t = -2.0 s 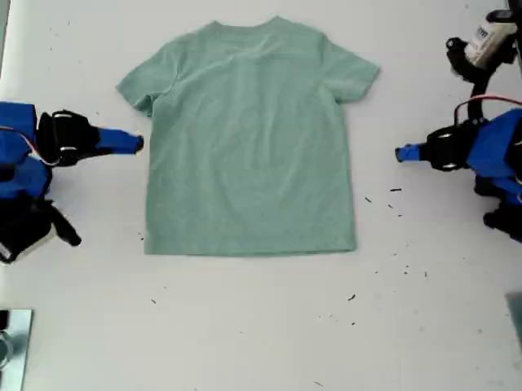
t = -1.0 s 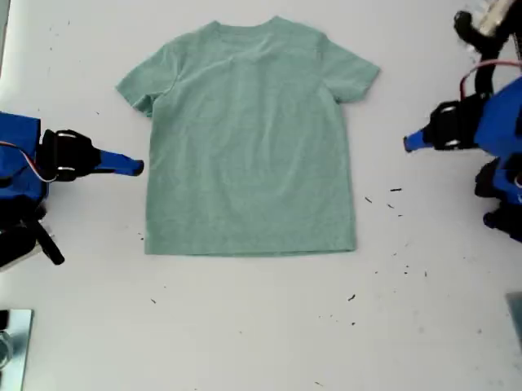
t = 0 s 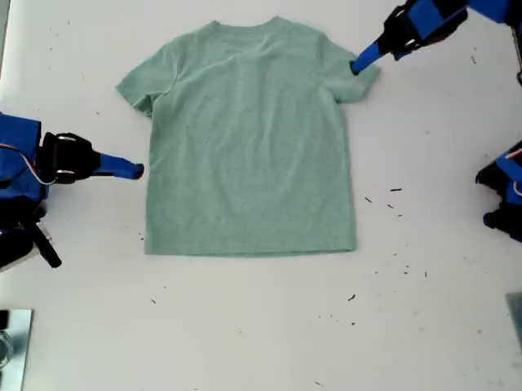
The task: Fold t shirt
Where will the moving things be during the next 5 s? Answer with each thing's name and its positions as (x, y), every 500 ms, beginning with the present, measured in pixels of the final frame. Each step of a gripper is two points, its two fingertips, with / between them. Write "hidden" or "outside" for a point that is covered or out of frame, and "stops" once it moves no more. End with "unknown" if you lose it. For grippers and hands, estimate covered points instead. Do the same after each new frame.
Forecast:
green t-shirt: (250, 138) (260, 132) (267, 135) (258, 139) (255, 142) (255, 142) (255, 142) (255, 142) (255, 141) (254, 139) (251, 135)
robot's left gripper: (142, 176)/(142, 176) (142, 176)/(142, 176) (142, 176)/(142, 176) (142, 176)/(142, 176) (142, 176)/(142, 176) (142, 176)/(142, 176) (129, 146)/(129, 146) (132, 33)/(148, 31) (166, 63)/(197, 62) (168, 65)/(172, 65) (201, 36)/(202, 35)
robot's right gripper: (394, 43)/(362, 53) (380, 58)/(366, 62) (372, 38)/(371, 38) (279, 72)/(278, 72) (292, 56)/(273, 59) (403, 171)/(400, 171) (405, 174)/(403, 174) stops

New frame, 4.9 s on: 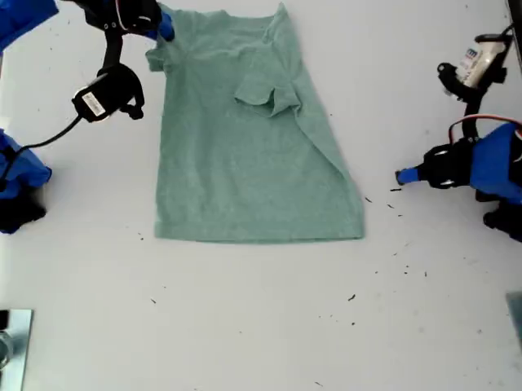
green t-shirt: (248, 133) (258, 142) (260, 143) (260, 143) (260, 143) (260, 143) (266, 145) (274, 148) (267, 147) stops
robot's left gripper: (178, 26)/(178, 26) (267, 98)/(272, 99) (216, 45)/(231, 45) (145, 156)/(145, 156) stops
robot's right gripper: (404, 176)/(402, 176) (404, 176)/(402, 176) (404, 176)/(402, 176) (404, 178)/(401, 178) (398, 165)/(367, 173) (367, 183)/(333, 196) (370, 192)/(368, 192) (360, 174)/(359, 175) (279, 193)/(277, 194) (298, 183)/(270, 198) (398, 175)/(395, 176)

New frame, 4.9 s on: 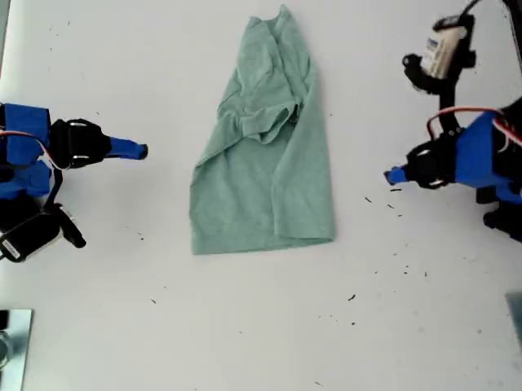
green t-shirt: (267, 147) (267, 147) (267, 147) (267, 147) (253, 149) (259, 143) (265, 141) stops
robot's left gripper: (147, 155)/(147, 155) (141, 166)/(141, 166) (168, 180)/(197, 184) (187, 204)/(216, 210) (193, 212)/(194, 212) (215, 197)/(215, 197) (275, 214)/(278, 216) (240, 163)/(261, 172) (161, 188)/(161, 188) (155, 194)/(155, 194) (198, 204)/(228, 213)
robot's right gripper: (390, 171)/(387, 173) (401, 175)/(399, 176) (400, 174)/(397, 175) (400, 175)/(398, 176) (399, 177)/(397, 178) (399, 177)/(397, 178) (399, 177)/(397, 178) (400, 177)/(397, 178) (400, 177)/(398, 177) (401, 181)/(399, 182) (327, 189)/(295, 204)

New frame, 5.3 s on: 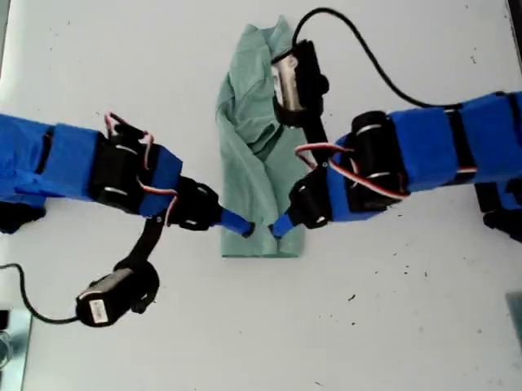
green t-shirt: (263, 141) (263, 142) (264, 146) (264, 149) (263, 150) (263, 149) (262, 158) (261, 176) (258, 166) (258, 159) (261, 173)
robot's left gripper: (213, 219)/(245, 230) (225, 234)/(247, 242) (235, 250)/(235, 250) (225, 248)/(237, 254) (225, 235)/(252, 247) (233, 246)/(245, 251) (236, 250)/(238, 250) (233, 291)/(233, 291) (236, 248)/(236, 248) (238, 171)/(239, 171) (207, 259)/(207, 259)
robot's right gripper: (315, 205)/(283, 219) (300, 231)/(283, 239) (295, 241)/(292, 243) (294, 241)/(291, 243) (293, 241)/(290, 243) (292, 241)/(289, 243) (290, 245)/(287, 247) (292, 274)/(289, 276) (276, 252)/(273, 254) (269, 172)/(266, 173) (281, 230)/(279, 232)

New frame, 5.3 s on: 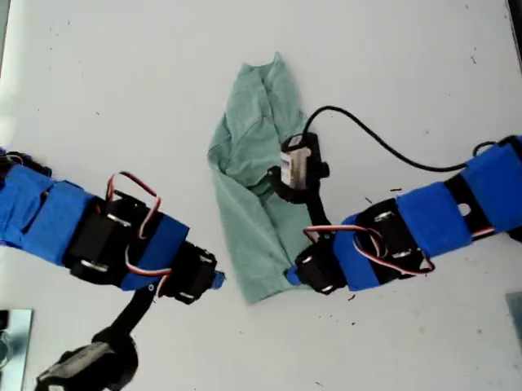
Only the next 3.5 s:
green t-shirt: (263, 182) (263, 181) (262, 178) (260, 179) (260, 149) (261, 140) stops
robot's left gripper: (212, 280)/(215, 282) (224, 285)/(250, 300) (234, 269)/(236, 270) (243, 283)/(244, 283) (261, 166)/(271, 169) (198, 59)/(227, 51) (144, 129)/(145, 129) (144, 173)/(147, 171)
robot's right gripper: (291, 272)/(288, 274) (289, 271)/(287, 273) (287, 271)/(285, 273) (280, 264)/(277, 266) (280, 131)/(271, 133) (390, 50)/(382, 44) (393, 123)/(385, 121) (408, 143)/(401, 143)

